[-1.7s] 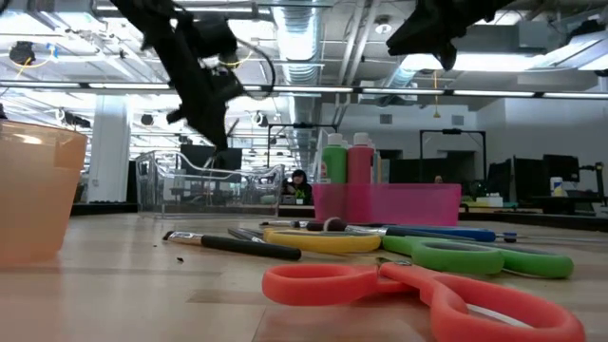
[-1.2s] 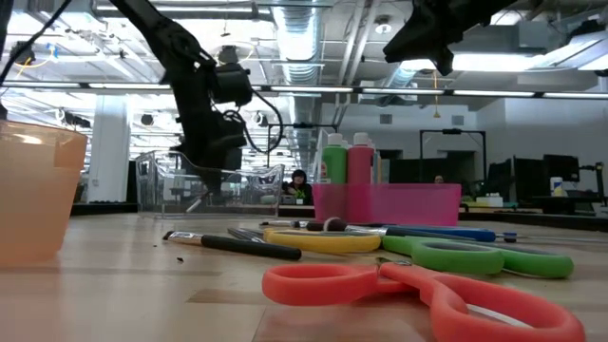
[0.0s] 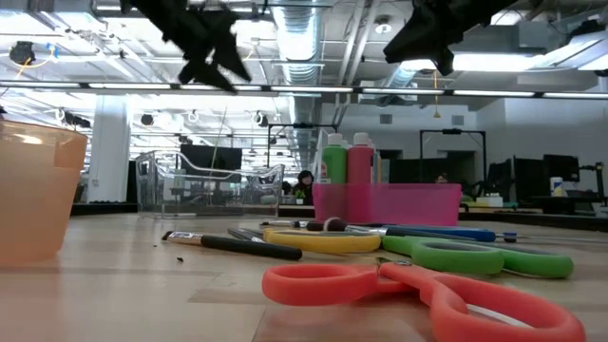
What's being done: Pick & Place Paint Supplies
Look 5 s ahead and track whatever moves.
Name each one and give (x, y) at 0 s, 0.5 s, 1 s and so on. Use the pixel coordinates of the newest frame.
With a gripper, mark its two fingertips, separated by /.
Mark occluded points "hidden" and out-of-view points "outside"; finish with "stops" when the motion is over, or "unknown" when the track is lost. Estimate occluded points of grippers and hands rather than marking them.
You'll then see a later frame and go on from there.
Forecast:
small black paintbrush: (296, 224) (296, 224) (296, 224) (296, 224) (296, 223) (296, 160) (283, 52) hidden hidden hidden hidden
robot's left gripper: (240, 92)/(253, 81) (267, 150)/(274, 141) (275, 198)/(282, 193) (273, 225)/(278, 225) (274, 227)/(274, 227) (284, 165)/(284, 164) (271, 56)/(271, 56) outside outside outside (256, 59)/(256, 58)
robot's right gripper: (385, 55)/(386, 61) (389, 61)/(391, 67) (391, 60)/(392, 66) (393, 63)/(394, 69) (393, 63)/(394, 69) (392, 61)/(393, 67) (382, 37)/(383, 44) stops

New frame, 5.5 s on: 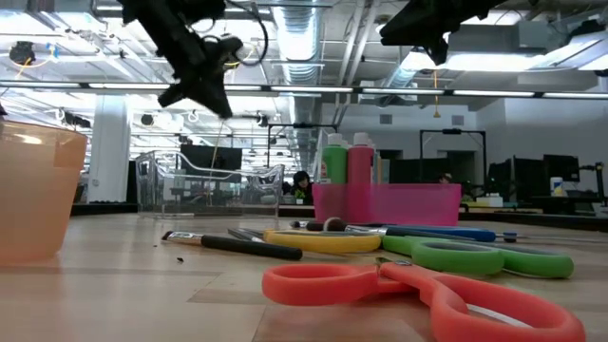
small black paintbrush: (241, 117) (237, 144) (221, 160) (200, 171) (195, 189) (195, 204) (197, 212) stops
robot's left gripper: (230, 119)/(231, 119) (228, 158)/(229, 158) (201, 165)/(201, 165) (189, 167)/(189, 167) (186, 198)/(187, 198) (192, 201)/(194, 201) (190, 193)/(201, 195) (240, 89)/(252, 79) (297, 103)/(307, 93) (303, 187)/(313, 182) (298, 215)/(309, 213)

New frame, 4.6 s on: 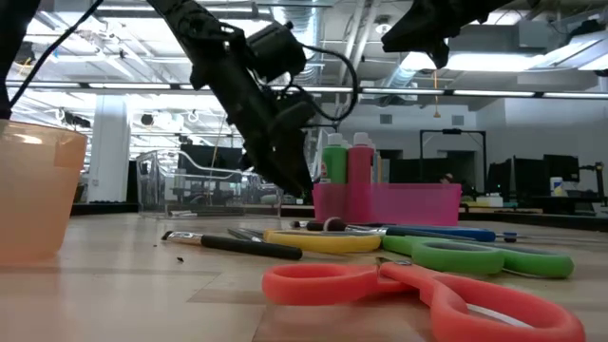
round-tipped black paintbrush: (333, 225) (333, 225) (333, 225) (333, 215) (325, 169) (299, 84) (281, 21) hidden hidden hidden hidden
robot's left gripper: (302, 196)/(313, 191) (298, 217)/(308, 215) (294, 227)/(304, 227) (296, 228)/(296, 228) (298, 171)/(299, 171) (282, 84)/(282, 84) outside outside outside outside outside

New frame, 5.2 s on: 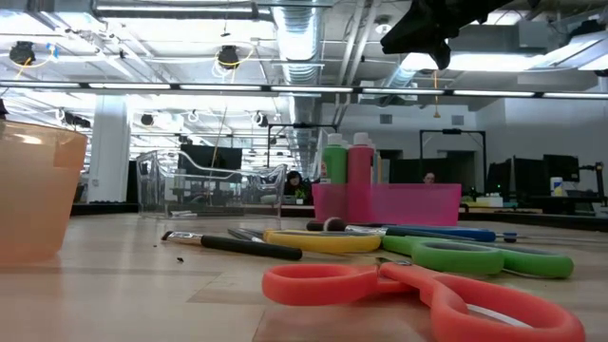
round-tipped black paintbrush: hidden hidden hidden hidden (243, 83) (235, 139) (230, 178) (227, 189) (223, 197) (219, 208) (219, 210)
robot's left gripper: outside outside outside outside (228, 82)/(228, 82) (224, 153)/(224, 153) (200, 175)/(201, 175) (202, 186)/(202, 186) (199, 190)/(200, 190) (213, 164)/(225, 162) (243, 49)/(248, 28)

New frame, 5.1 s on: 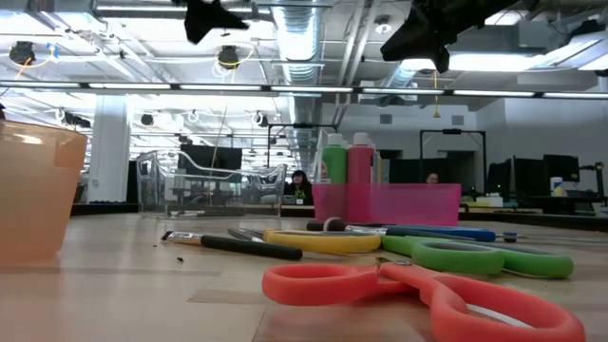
orange-handled scissors: (422, 296) (422, 296) (422, 296) (422, 296) (423, 297) (430, 298) stops
robot's left gripper: (250, 28)/(252, 3) (265, 88)/(257, 60) (262, 197)/(239, 184) (244, 250)/(211, 247) (235, 250)/(229, 250) (237, 244)/(236, 244) (273, 113)/(273, 113) (169, 134)/(169, 134) (190, 177)/(182, 173) (261, 165)/(229, 156) (269, 205)/(215, 206)
robot's right gripper: (381, 53)/(383, 58) (385, 60)/(387, 65) (386, 57)/(387, 62) (390, 61)/(391, 66) (390, 61)/(391, 66) (390, 61)/(391, 66) (391, 62)/(392, 67) (393, 66)/(394, 71) (395, 69)/(396, 74) (395, 69)/(396, 74) (399, 74)/(400, 78)

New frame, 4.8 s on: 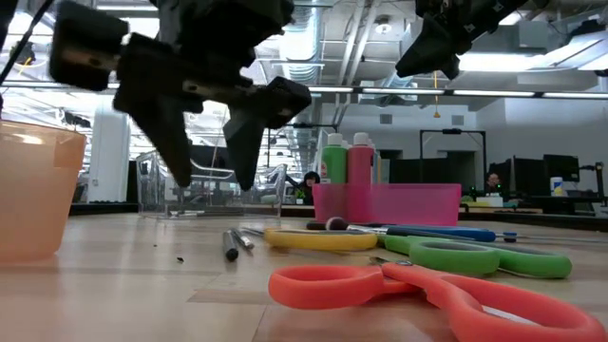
thick black-handled paintbrush: (230, 244) (231, 244) (217, 243) (203, 242) (215, 201) (237, 78) hidden hidden hidden (223, 86) (221, 157)
robot's left gripper: (251, 189)/(197, 186) (262, 219)/(207, 222) (222, 246)/(185, 248) (202, 256)/(194, 257) (193, 238)/(191, 238) (270, 66)/(269, 66) outside outside outside (229, 67)/(229, 66) (221, 156)/(222, 156)

